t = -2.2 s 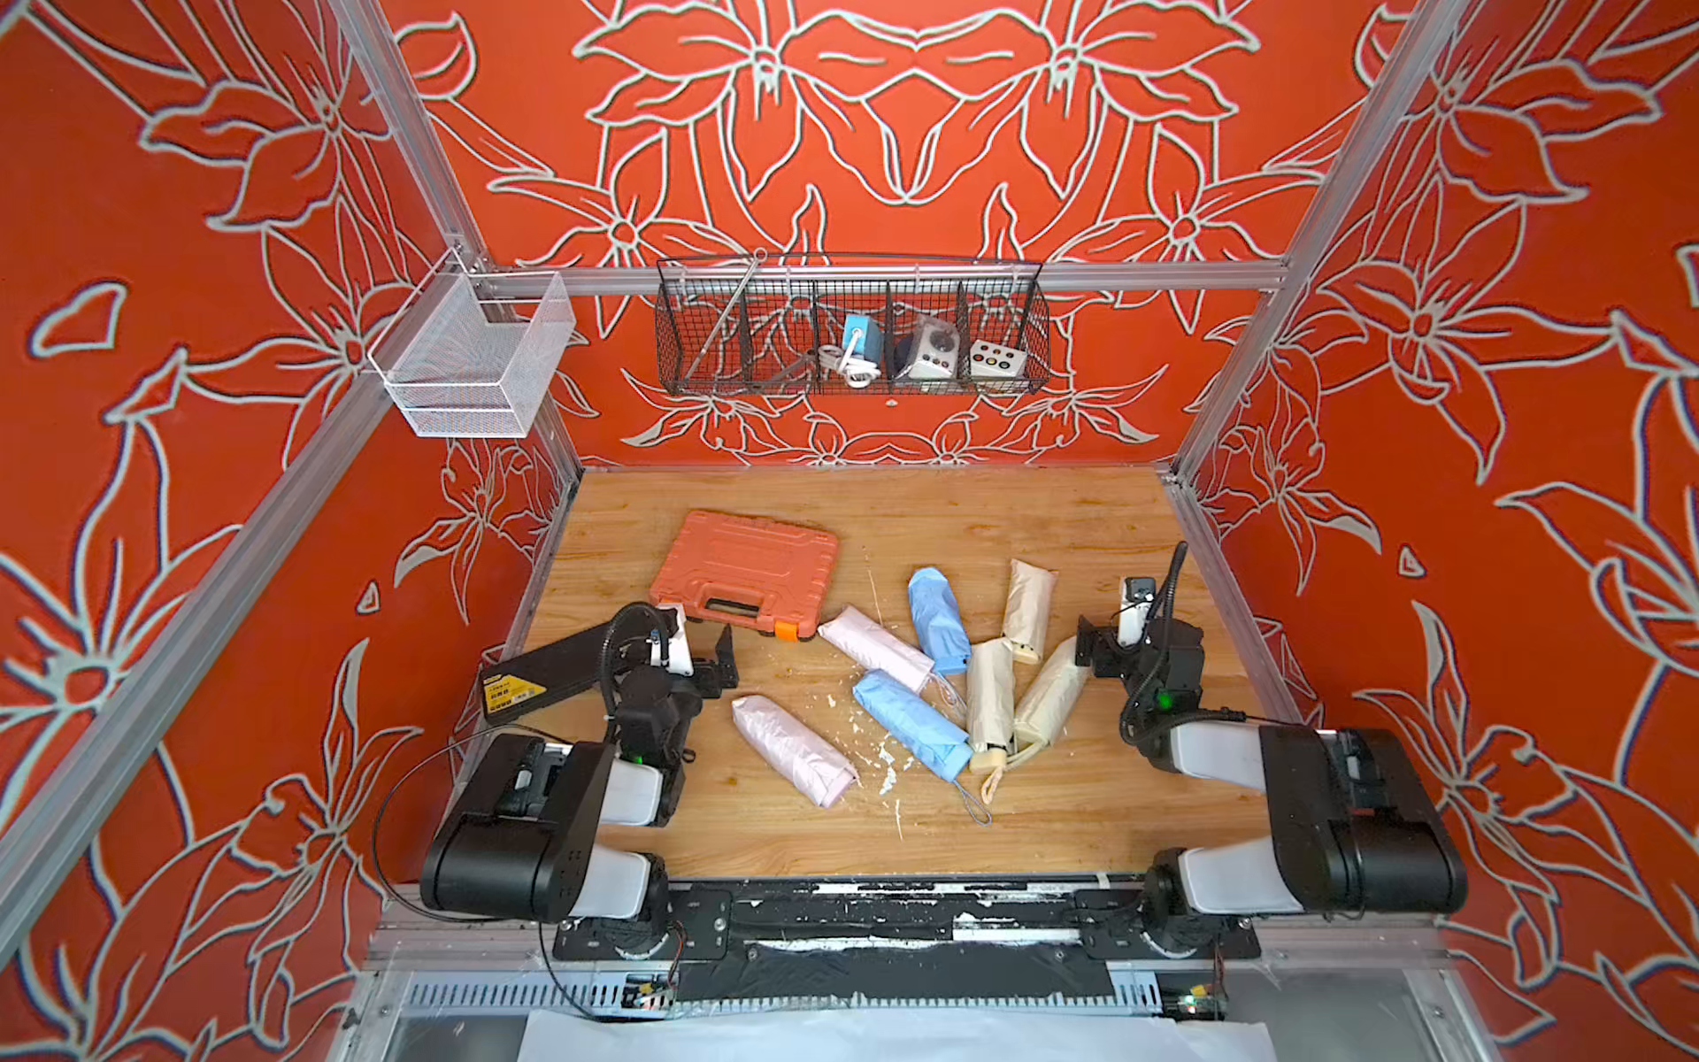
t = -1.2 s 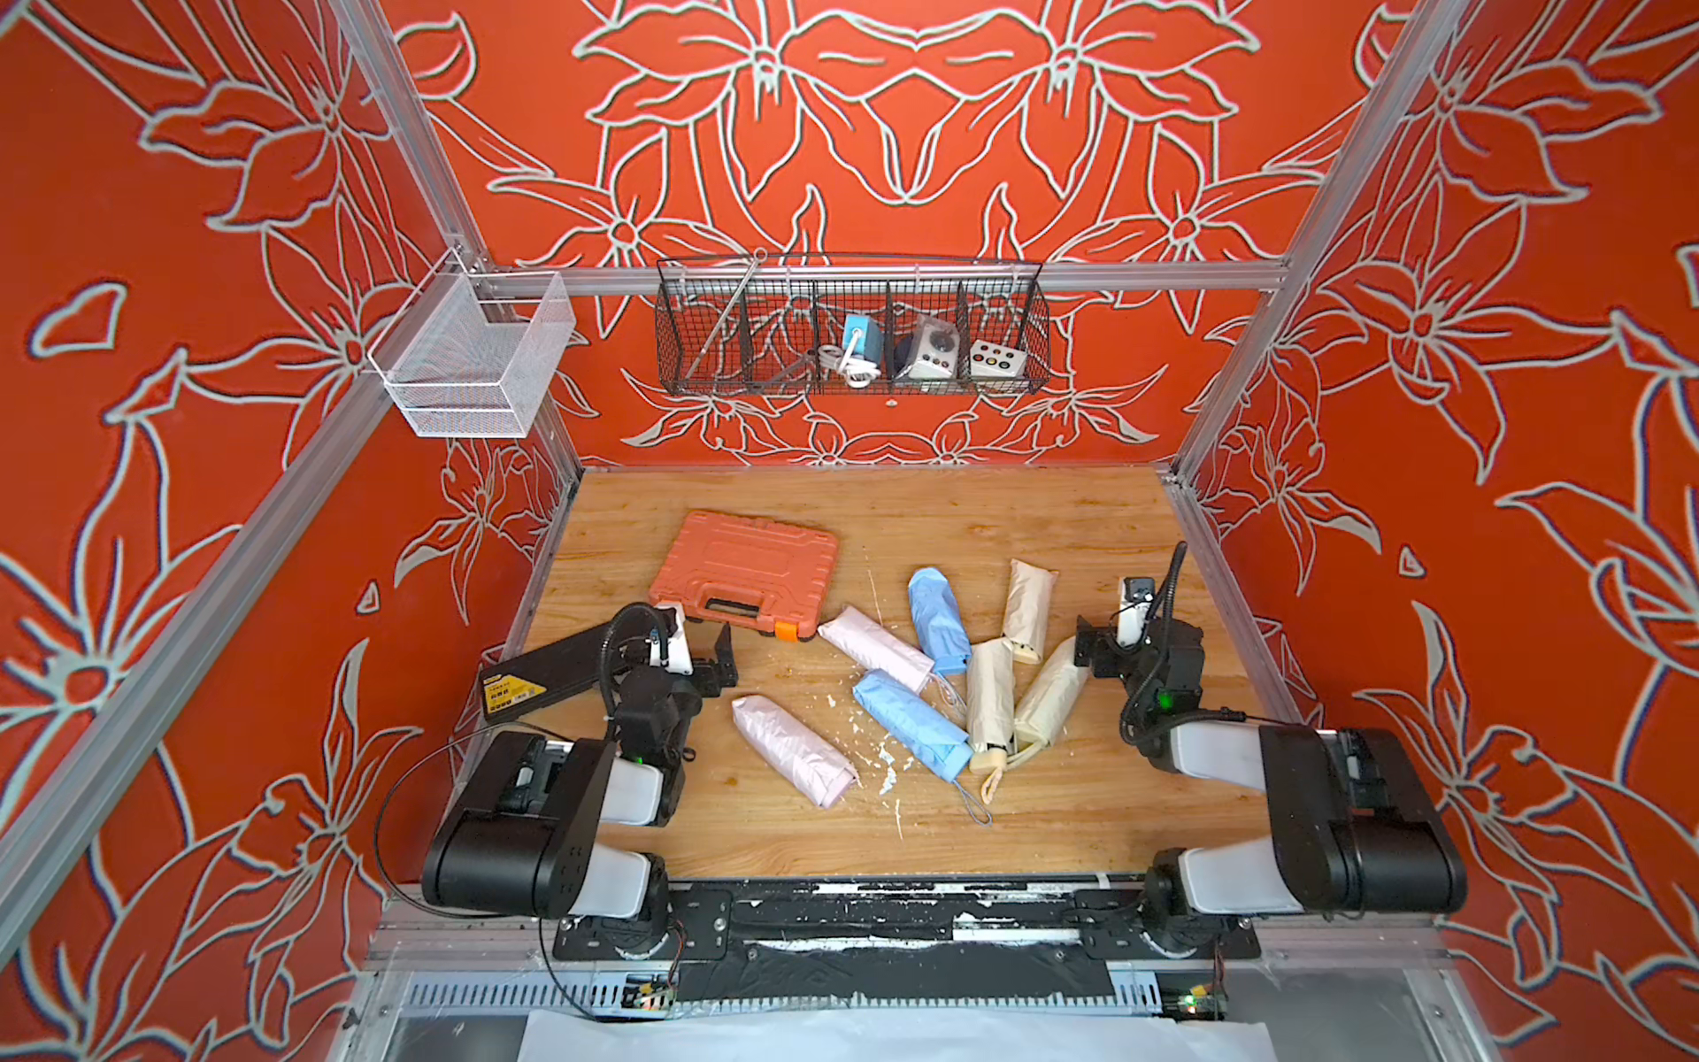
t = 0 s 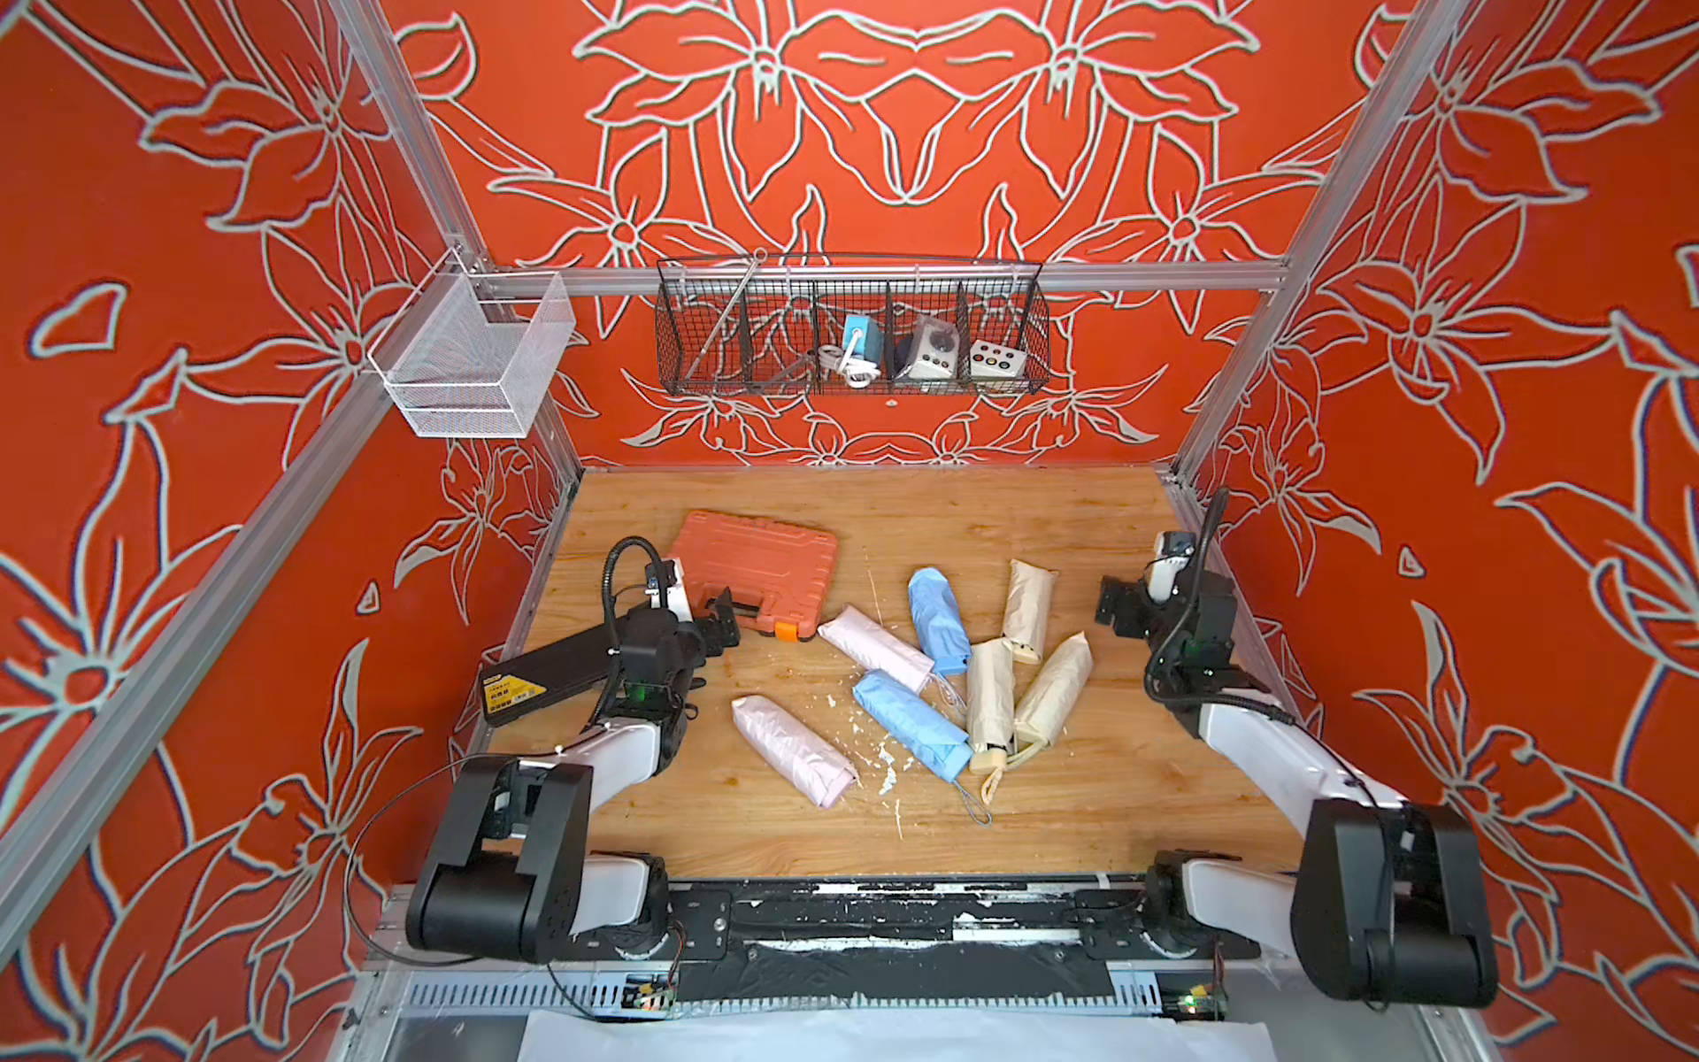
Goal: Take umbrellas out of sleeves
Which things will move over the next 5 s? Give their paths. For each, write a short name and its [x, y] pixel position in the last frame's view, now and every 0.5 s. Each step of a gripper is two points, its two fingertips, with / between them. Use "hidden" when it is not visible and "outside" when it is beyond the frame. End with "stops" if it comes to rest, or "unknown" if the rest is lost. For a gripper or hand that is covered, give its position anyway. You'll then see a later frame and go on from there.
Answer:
robot's left gripper: [665, 597]/[728, 592] [712, 570]/[774, 562] [799, 594]/[856, 599] [831, 633]/[882, 642] [832, 663]/[881, 669] [834, 671]/[882, 675] [836, 679]/[883, 682] stops
robot's right gripper: [1109, 577]/[1176, 586] [1110, 532]/[1173, 557] [1094, 577]/[1154, 604] [1063, 626]/[1125, 650] [1049, 657]/[1111, 680] [1041, 662]/[1101, 684] [1038, 674]/[1090, 696] [1032, 683]/[1083, 708] [1032, 688]/[1081, 714] [1047, 695]/[1081, 711] [1054, 693]/[1083, 706]

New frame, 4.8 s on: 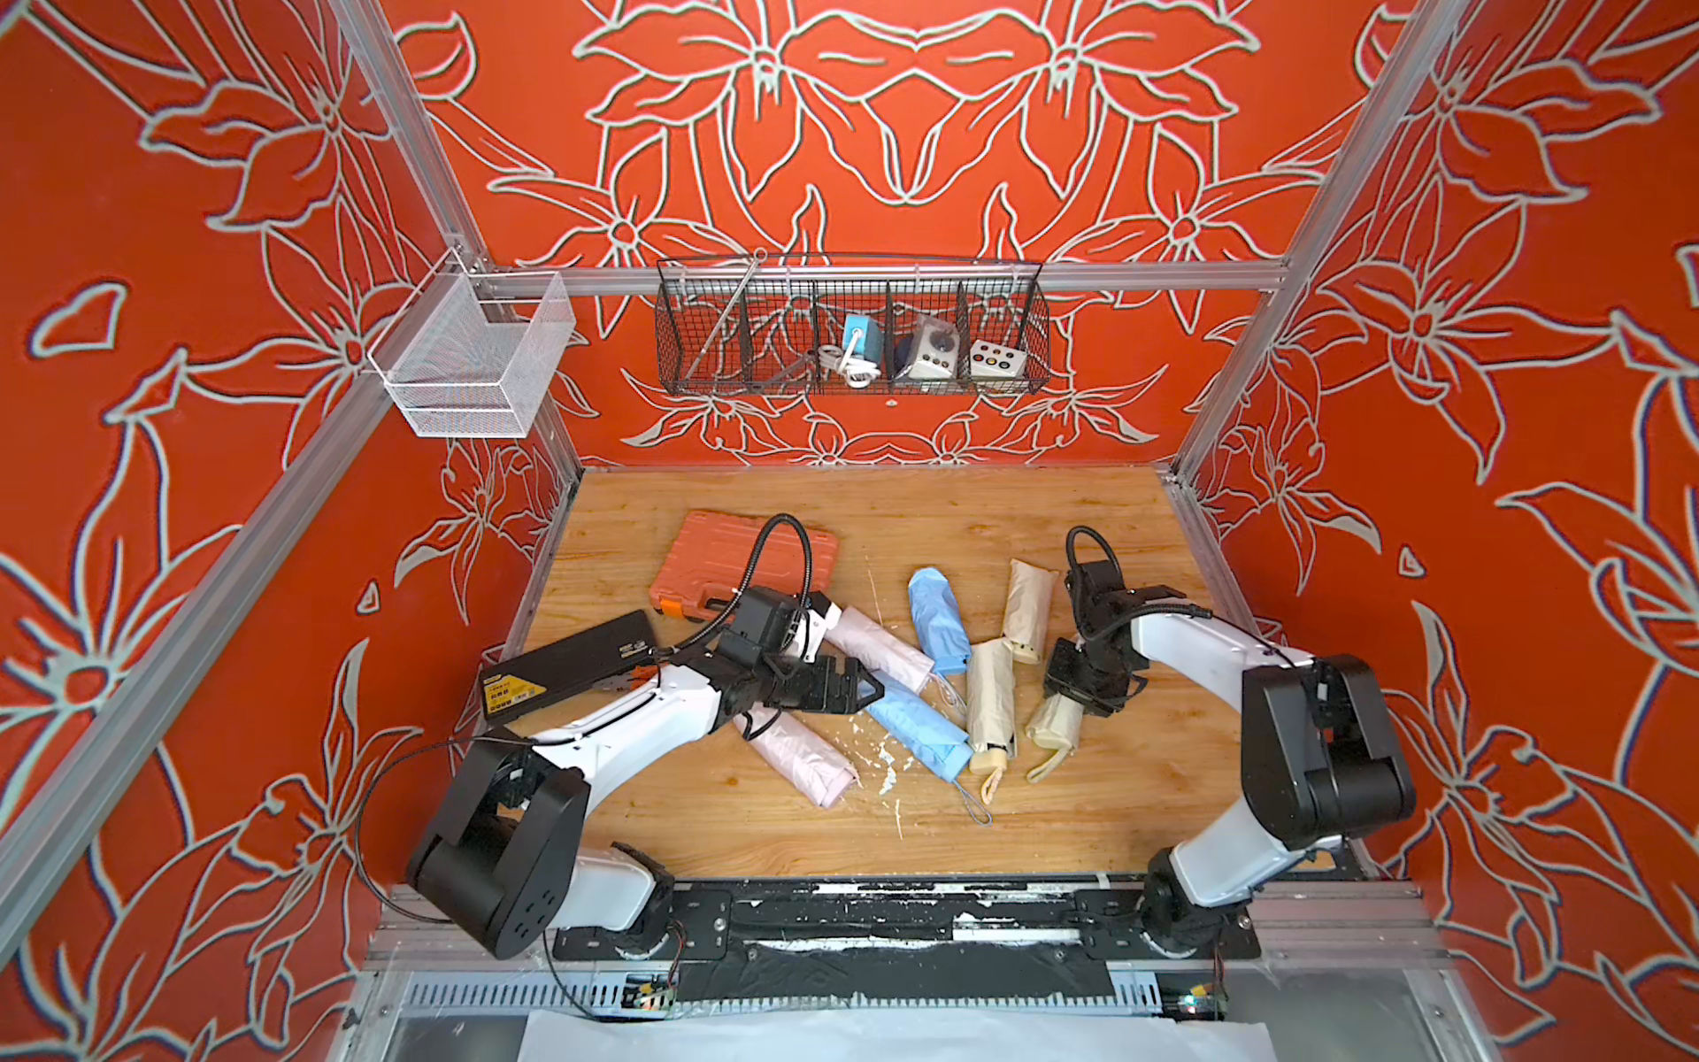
beige folded umbrella: [1067, 696] [1078, 690] [1080, 680] [1078, 666] [1083, 656] [1087, 634] [1072, 614] [1013, 603] [969, 597] [947, 605] [934, 611]
beige umbrella sleeve: [1067, 693] [1078, 688] [1080, 677] [1078, 664] [1083, 653] [1087, 632] [1072, 612] [1013, 600] [969, 595] [947, 602] [934, 608]
robot's left gripper: [834, 692]/[882, 692] [836, 693]/[884, 693] [840, 695]/[886, 695] [842, 696]/[887, 696] [845, 696]/[889, 694] [848, 695]/[891, 691] [862, 685]/[898, 676] [883, 655]/[910, 648] [907, 607]/[929, 601] [918, 591]/[936, 583] [923, 590]/[939, 579]
robot's right gripper: [1050, 695]/[1080, 709] [1062, 689]/[1091, 699] [1065, 678]/[1094, 687] [1064, 667]/[1092, 676] [1067, 657]/[1095, 665] [1074, 636]/[1103, 642] [1055, 618]/[1082, 622] [992, 601]/[1012, 601] [951, 605]/[965, 605] [928, 612]/[939, 613] [915, 618]/[926, 619]

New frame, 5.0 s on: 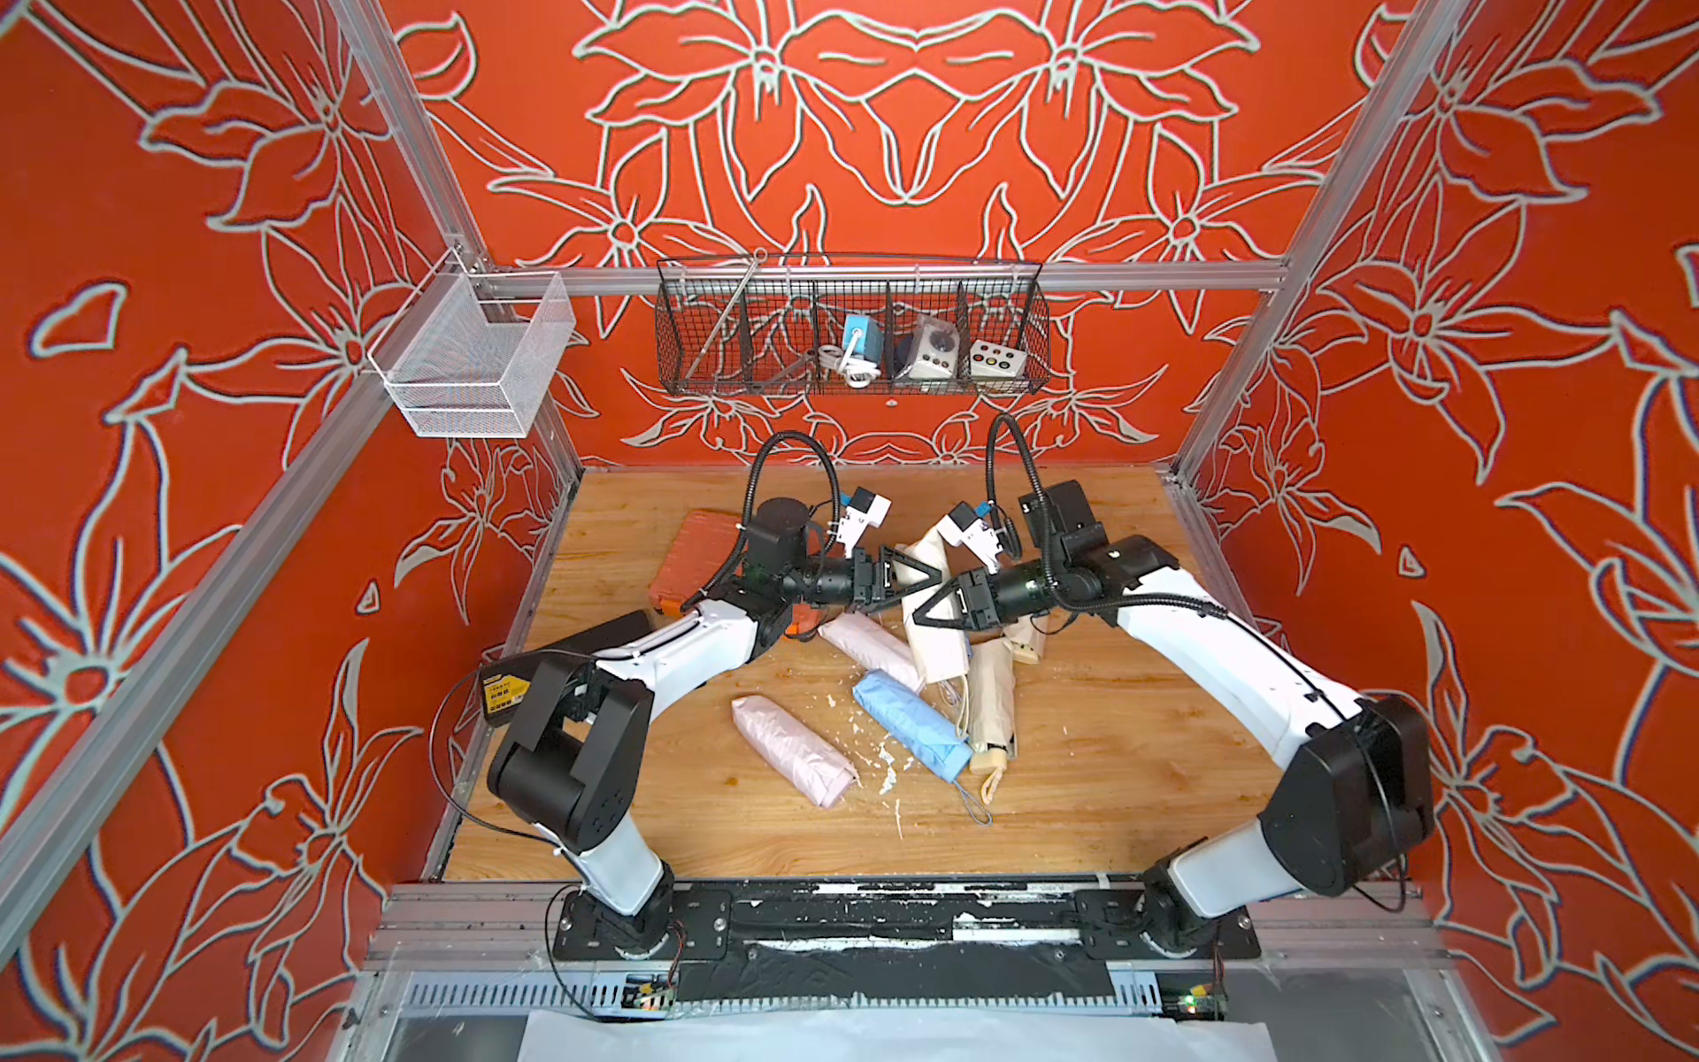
beige folded umbrella: [934, 611] [928, 611] [924, 611] [905, 605] [879, 603] [873, 595] [868, 590] [864, 586] [856, 581] stops
beige umbrella sleeve: [934, 608] [928, 608] [924, 608] [905, 603] [876, 600] [870, 592] [866, 587] [862, 583] [854, 579] stops
robot's left gripper: [923, 590]/[939, 579] [927, 594]/[938, 584] [926, 594]/[931, 587] [906, 589]/[911, 579] [873, 593]/[875, 579] [864, 587]/[864, 572] [858, 581]/[856, 566] [855, 580]/[853, 565] [847, 569]/[844, 555] stops
robot's right gripper: [915, 618]/[926, 619] [909, 621]/[920, 622] [903, 618]/[922, 619] [929, 590]/[958, 595] [961, 572]/[982, 596] [934, 611]/[949, 632] [916, 611]/[928, 634] [898, 595]/[909, 618] [907, 596]/[918, 618] [880, 600]/[895, 622] [878, 608]/[891, 628]

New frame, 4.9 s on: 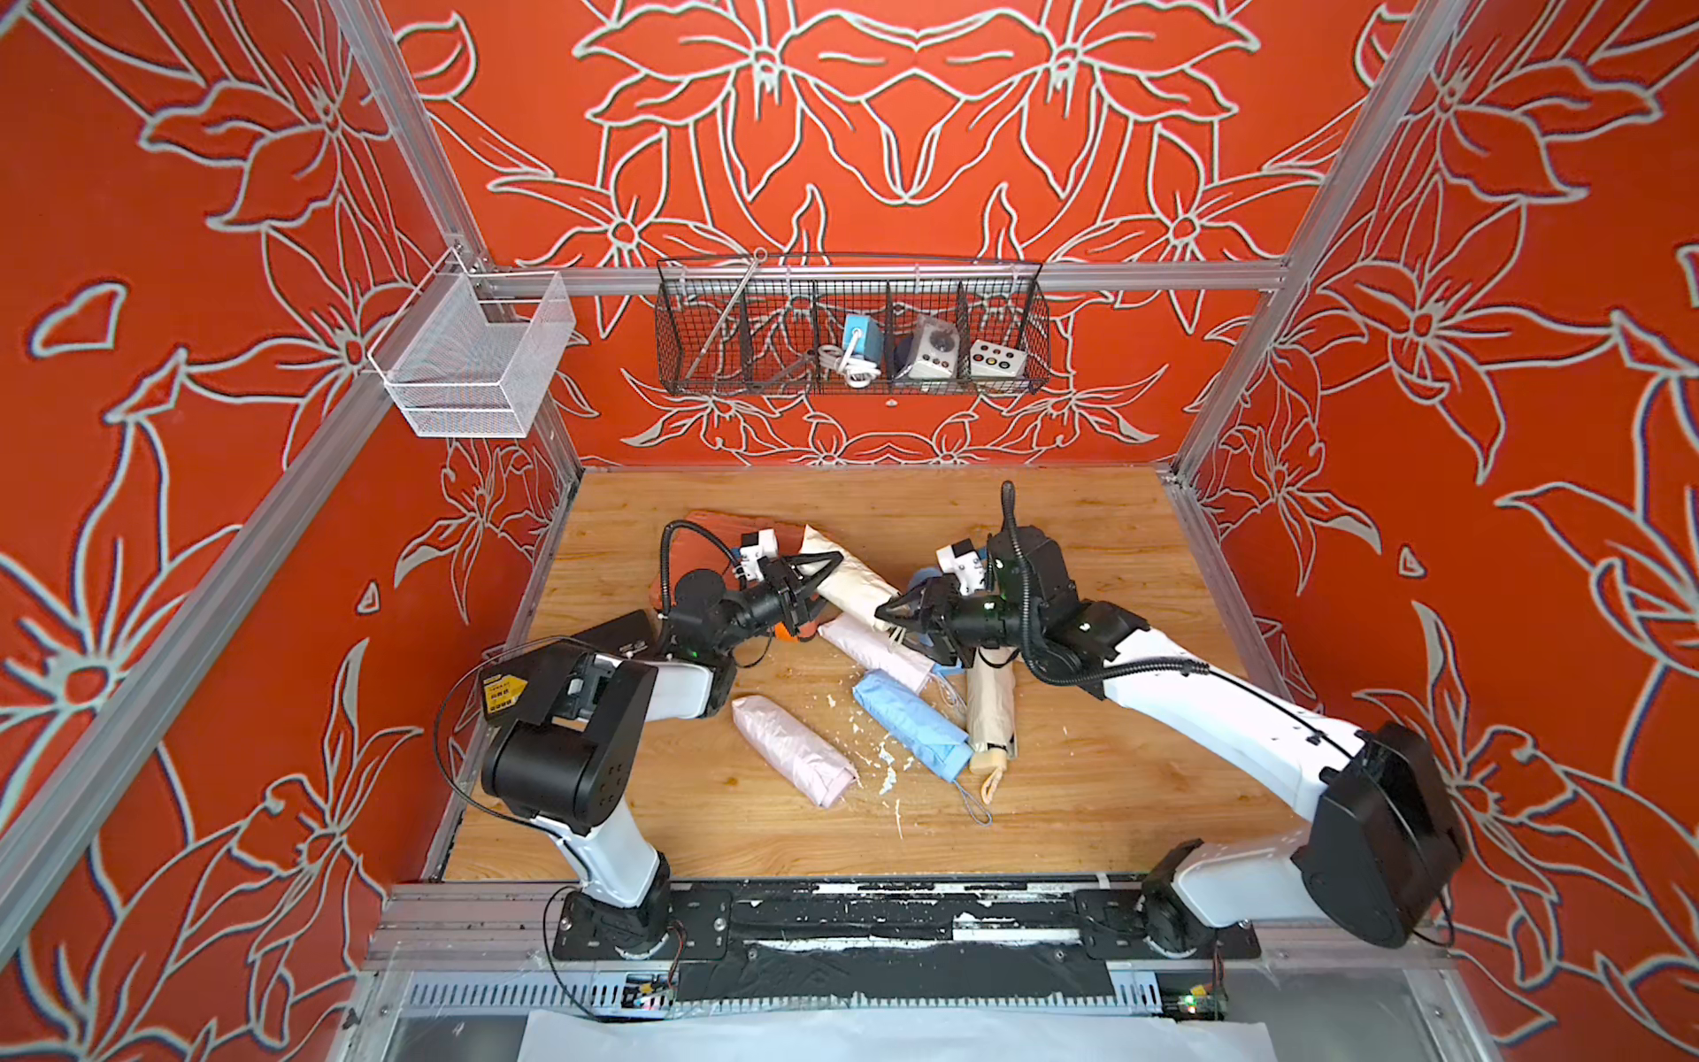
robot's right gripper: [878, 612]/[891, 633] [876, 597]/[888, 617] [884, 592]/[895, 613] [884, 584]/[895, 607] [889, 584]/[900, 608] [889, 591]/[901, 614] [879, 590]/[889, 614] [868, 580]/[876, 605] stops

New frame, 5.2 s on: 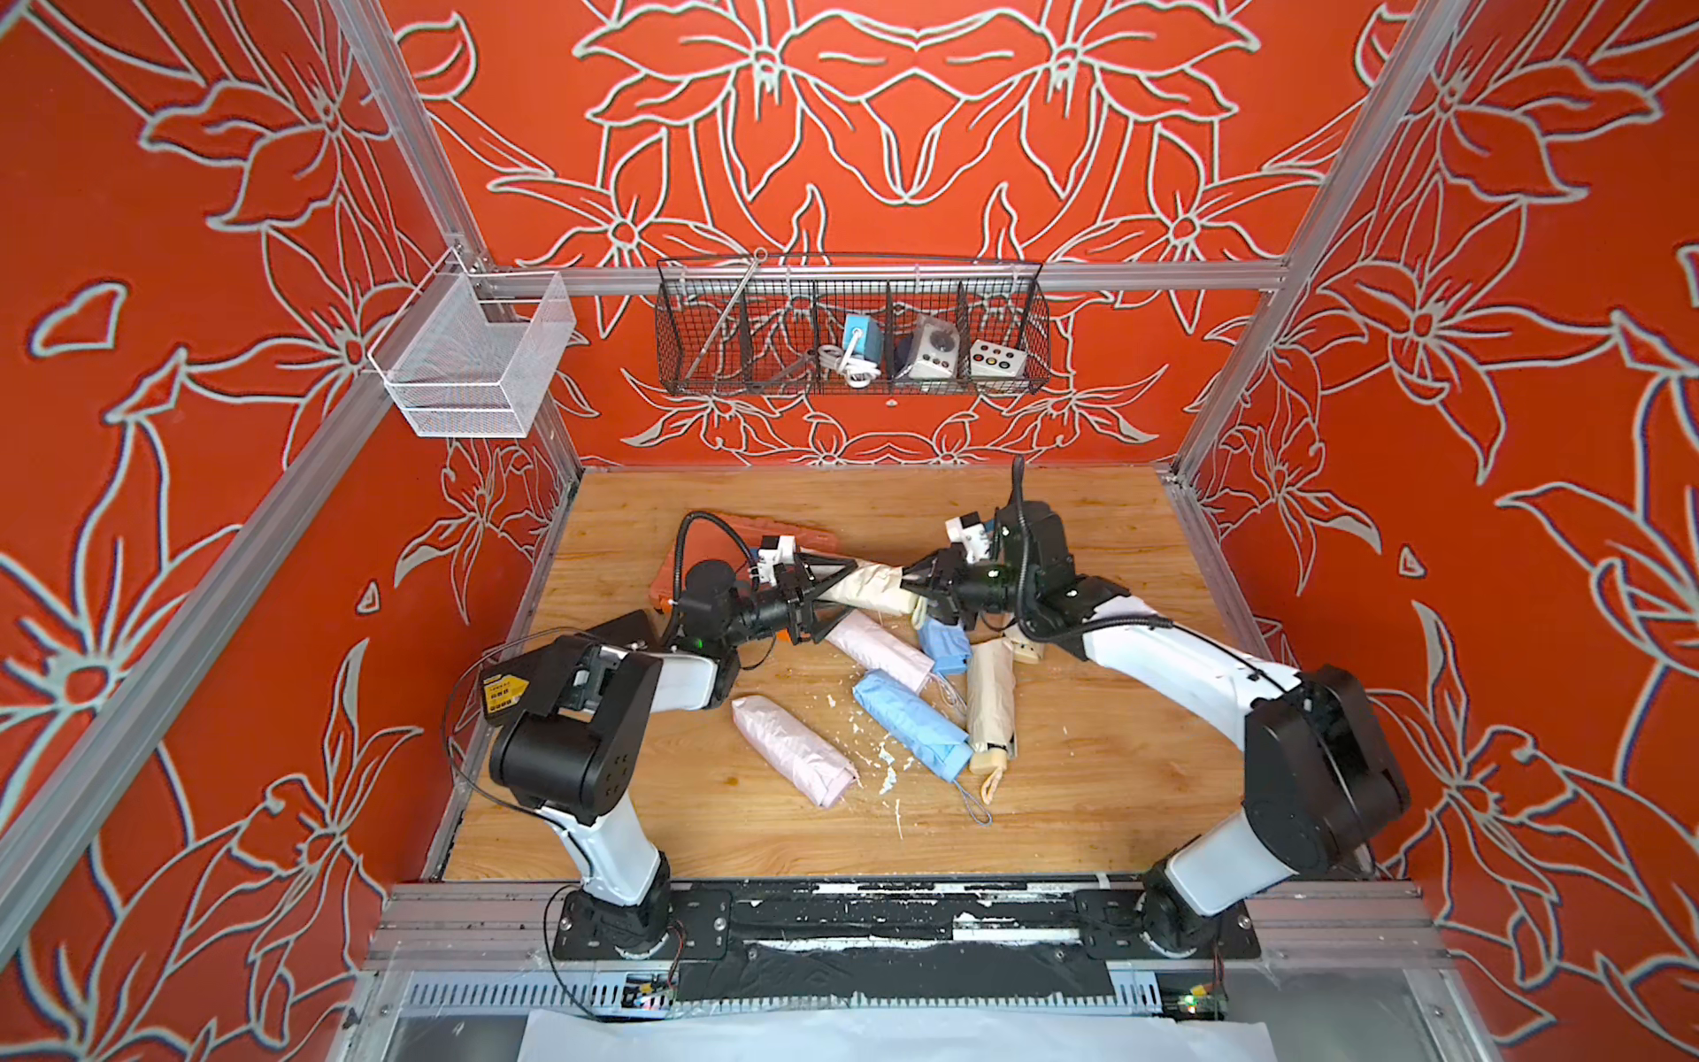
beige folded umbrella: [871, 587] [902, 613] [921, 623] [925, 624] [929, 622] [932, 621] [934, 621] [955, 618] [977, 590] [995, 548] [984, 522]
beige umbrella sleeve: [865, 587] [896, 613] [915, 623] [920, 624] [924, 622] [924, 621] [916, 621] [902, 618] [892, 595] [878, 561] [896, 530]
robot's left gripper: [853, 602]/[855, 567] [847, 594]/[867, 571] [857, 609]/[873, 595] [862, 609]/[872, 598] [862, 617]/[872, 607] [868, 615]/[868, 614] [841, 607]/[841, 606] [830, 604]/[830, 603] [830, 601]/[830, 600] [842, 545]/[843, 544] [873, 497]/[873, 496]
robot's right gripper: [890, 578]/[898, 593] [941, 595]/[952, 601] [954, 607]/[967, 614] [956, 609]/[969, 616] [959, 607]/[972, 614] [958, 604]/[971, 610] [961, 606]/[975, 613] [984, 601]/[997, 608] [1034, 584]/[1050, 592] [1037, 542]/[1050, 552] [1005, 501]/[1014, 513]

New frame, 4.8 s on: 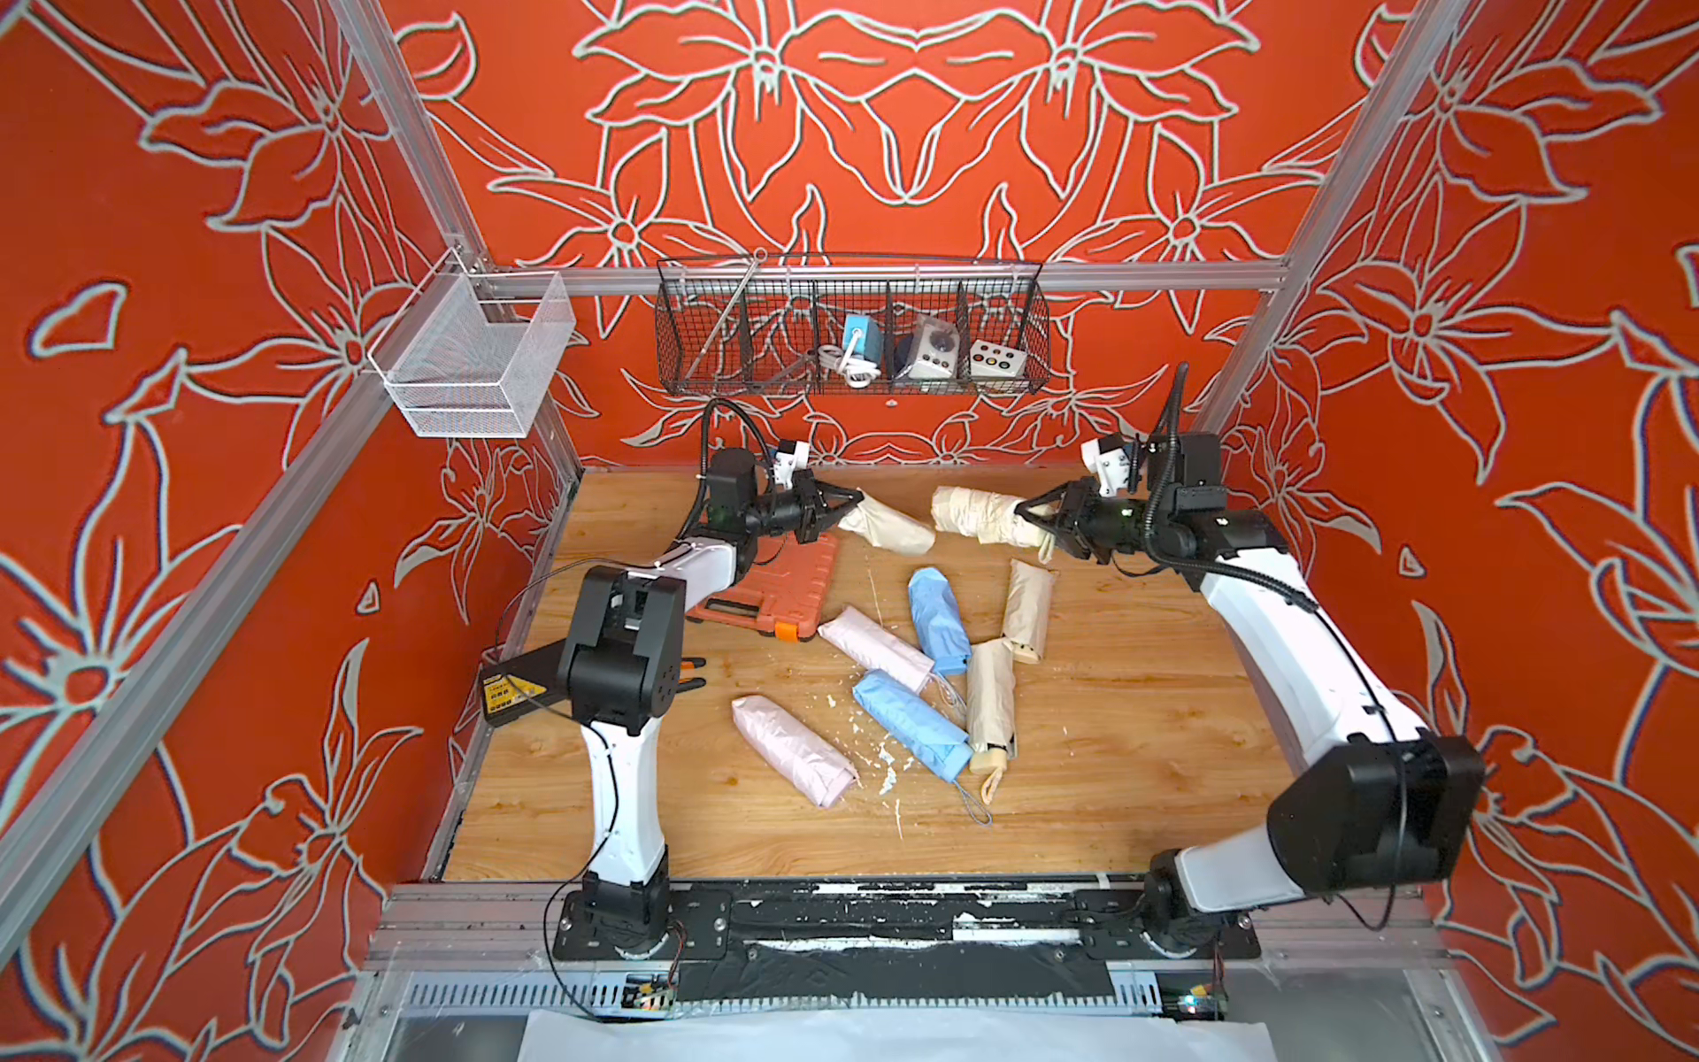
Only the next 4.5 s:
beige folded umbrella: [993, 518] [970, 528] [952, 537] [949, 542] [948, 544] stops
beige umbrella sleeve: [887, 526] [910, 537] [919, 547] [909, 547] stops
robot's left gripper: [862, 497]/[862, 496] [897, 524]/[898, 523] [892, 521]/[893, 520] [890, 523]/[894, 515] [862, 529]/[873, 508] [863, 543]/[877, 517] [865, 523]/[885, 502] [855, 643]/[887, 634] [845, 671]/[878, 666] [843, 675]/[877, 671]
robot's right gripper: [1016, 509]/[1026, 521] [990, 501]/[997, 513] [970, 526]/[977, 538] [965, 526]/[972, 538] [964, 537]/[973, 549] [975, 542]/[998, 562] [1024, 533]/[1077, 551] [1040, 629]/[1103, 646] [1010, 609]/[1070, 620] [1002, 620]/[1056, 627]

